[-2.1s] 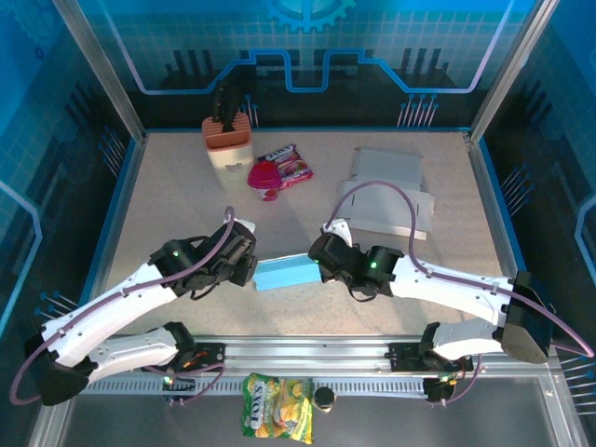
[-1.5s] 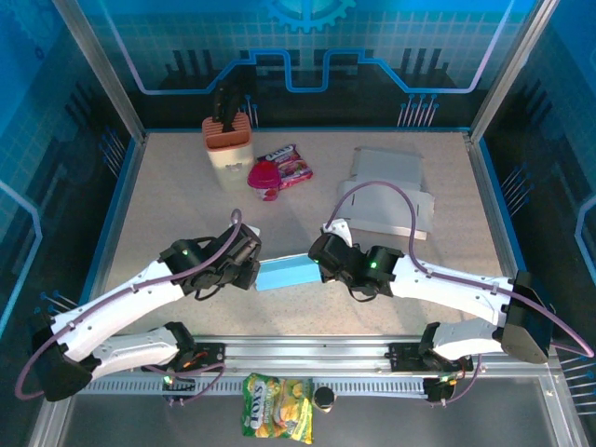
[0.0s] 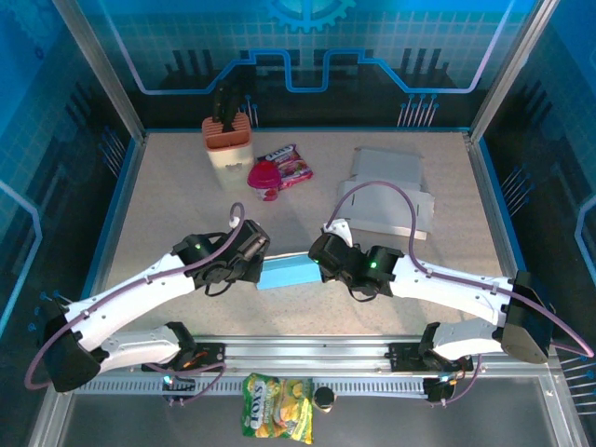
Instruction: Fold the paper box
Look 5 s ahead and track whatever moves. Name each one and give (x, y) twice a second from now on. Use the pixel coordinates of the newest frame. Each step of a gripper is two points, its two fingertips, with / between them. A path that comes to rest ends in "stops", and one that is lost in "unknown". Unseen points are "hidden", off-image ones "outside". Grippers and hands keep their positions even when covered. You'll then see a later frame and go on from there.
blue paper box: (289, 270) (289, 270) (289, 269) (289, 269) (289, 269) (289, 269) (289, 269) (288, 259) stops
robot's right gripper: (332, 256)/(333, 256) (332, 256)/(333, 256) (332, 256)/(333, 256) (332, 256)/(332, 255) (332, 256)/(332, 255) (331, 255)/(332, 255) (331, 256)/(331, 256) (325, 262)/(339, 260) (329, 242)/(347, 259) (319, 224)/(329, 248) (315, 227)/(323, 245)

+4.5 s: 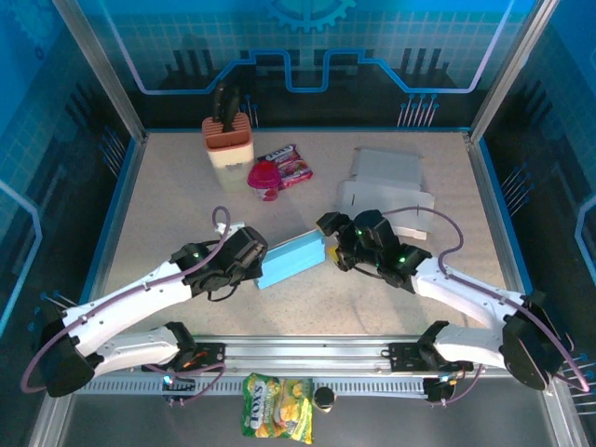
blue paper box: (290, 259) (290, 259) (289, 258) (289, 258) (289, 258) (289, 258) (289, 258) (293, 259) (302, 258) (303, 242) (303, 238)
robot's left gripper: (250, 264)/(251, 264) (251, 264)/(251, 264) (244, 271)/(254, 269) (237, 268)/(253, 263) (240, 270)/(256, 263) (240, 268)/(251, 262) (244, 270)/(252, 265) (252, 268)/(255, 267) (267, 276)/(270, 275) (268, 284)/(271, 283) (258, 275)/(271, 273)
robot's right gripper: (319, 224)/(329, 248) (315, 227)/(322, 245) (316, 230)/(320, 242) (316, 232)/(320, 242) (317, 235)/(320, 243) (318, 236)/(320, 243) (318, 237)/(320, 243) (322, 240)/(326, 249) (326, 244)/(340, 266) (348, 261)/(367, 279) (334, 231)/(353, 232)

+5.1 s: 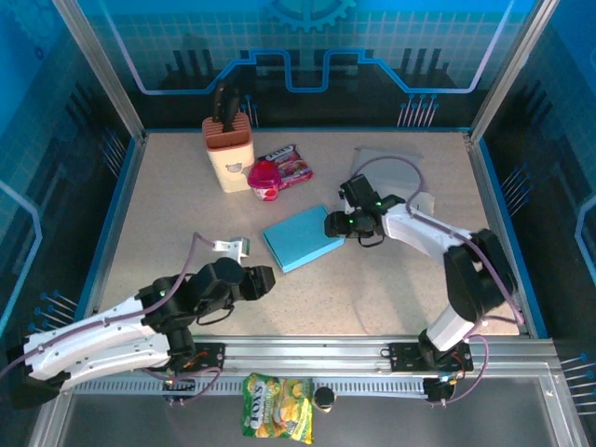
blue paper box: (303, 238) (294, 242) (260, 253) (240, 256) (232, 257) stops
white cardboard box blank: (386, 193) (386, 193) (386, 193) (386, 193) (378, 199) (350, 223) (334, 236) stops
robot's left gripper: (261, 274)/(273, 273) (231, 272)/(241, 271) (211, 271)/(224, 268) (232, 275)/(246, 272) (284, 279)/(298, 277) (295, 280)/(309, 274) (292, 288)/(305, 280) (304, 283)/(314, 274) (310, 278)/(316, 272) (307, 285)/(314, 276) (301, 284)/(308, 272)
robot's right gripper: (331, 230)/(350, 230) (318, 231)/(334, 230) (277, 247)/(290, 246) (288, 223)/(305, 227) (365, 204)/(381, 213) (323, 245)/(338, 255) (339, 219)/(352, 232) (365, 215)/(378, 228) stops

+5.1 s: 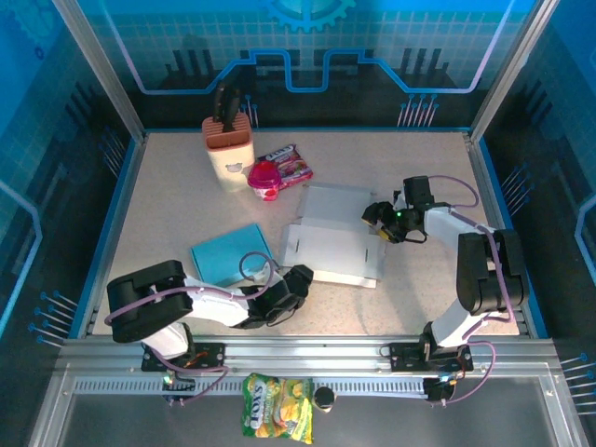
white cardboard box blank: (335, 236) (334, 239) (336, 238) (342, 231) (347, 220) (352, 214) (358, 206) (365, 198) (364, 186) (362, 190) (360, 199)
robot's left gripper: (301, 284)/(308, 272) (303, 281)/(309, 270) (308, 275)/(312, 267) (312, 259)/(312, 259) (325, 241)/(325, 241) (335, 238)/(335, 237) (339, 233)/(339, 233) (336, 237)/(343, 231) (283, 211)/(307, 215) (288, 203)/(316, 220) (302, 195)/(313, 203)
robot's right gripper: (364, 220)/(378, 232) (364, 229)/(377, 241) (363, 230)/(377, 242) (375, 227)/(388, 239) (366, 259)/(373, 274) (349, 247)/(354, 265) (354, 236)/(355, 245) (368, 212)/(368, 213) (378, 173)/(378, 174) (373, 181)/(373, 182) (370, 189)/(370, 190)

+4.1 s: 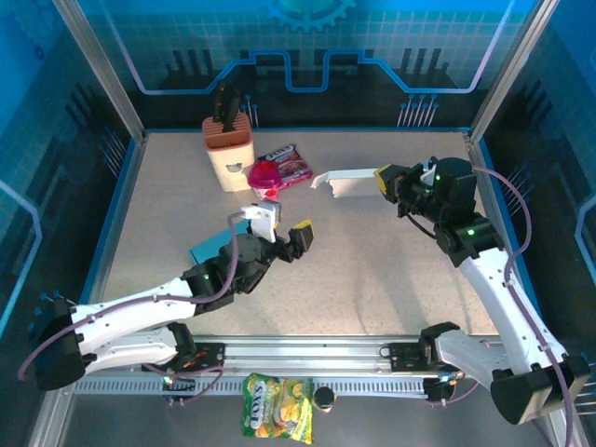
white cardboard box blank: (364, 183) (362, 192) (359, 201) (357, 215) (357, 232) (358, 231) (356, 225) (353, 233) (348, 241) stops
robot's left gripper: (282, 213)/(309, 221) (289, 200)/(316, 216) (310, 200)/(311, 200) (314, 204)/(314, 204) (311, 221)/(311, 222) (311, 226)/(311, 227) (310, 227)/(310, 227) (286, 228)/(302, 232) (265, 245)/(280, 248) (261, 259)/(271, 261) (274, 257)/(282, 260)
robot's right gripper: (378, 173)/(378, 173) (372, 182)/(372, 183) (371, 189)/(371, 189) (382, 165)/(387, 187) (359, 179)/(369, 200) (348, 182)/(352, 192) (348, 188)/(348, 189) (342, 205)/(342, 205) (327, 209)/(327, 210) (328, 217)/(328, 218) (326, 218)/(327, 219)

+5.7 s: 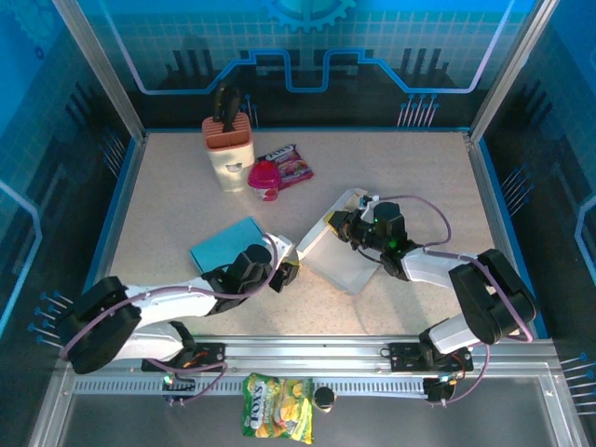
robot's left gripper: (286, 256)/(296, 263) (288, 242)/(304, 250) (284, 242)/(300, 249) (285, 243)/(301, 250) (289, 241)/(304, 247) (288, 243)/(304, 249) (277, 262)/(287, 267) (289, 254)/(300, 263) (294, 256)/(304, 265) (299, 254)/(305, 259) (302, 254)/(307, 258)

